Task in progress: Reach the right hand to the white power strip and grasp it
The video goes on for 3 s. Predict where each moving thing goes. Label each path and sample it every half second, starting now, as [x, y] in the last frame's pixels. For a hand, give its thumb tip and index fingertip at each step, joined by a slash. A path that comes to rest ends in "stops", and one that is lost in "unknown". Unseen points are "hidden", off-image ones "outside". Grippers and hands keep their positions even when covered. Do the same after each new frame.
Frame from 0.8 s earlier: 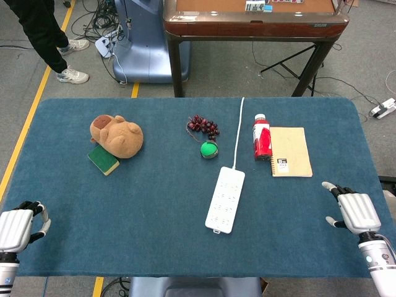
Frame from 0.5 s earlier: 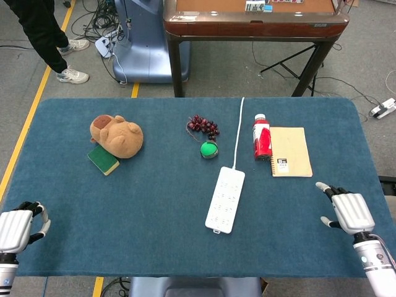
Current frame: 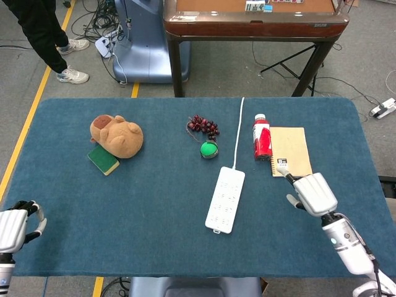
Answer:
left robot hand: [46, 219]/[42, 220] [41, 218]/[37, 219] [36, 218]/[32, 218] stops
right robot hand: [288, 196]/[278, 168] [258, 191]/[242, 167] [242, 189]/[228, 170] [241, 191]/[231, 176] stops

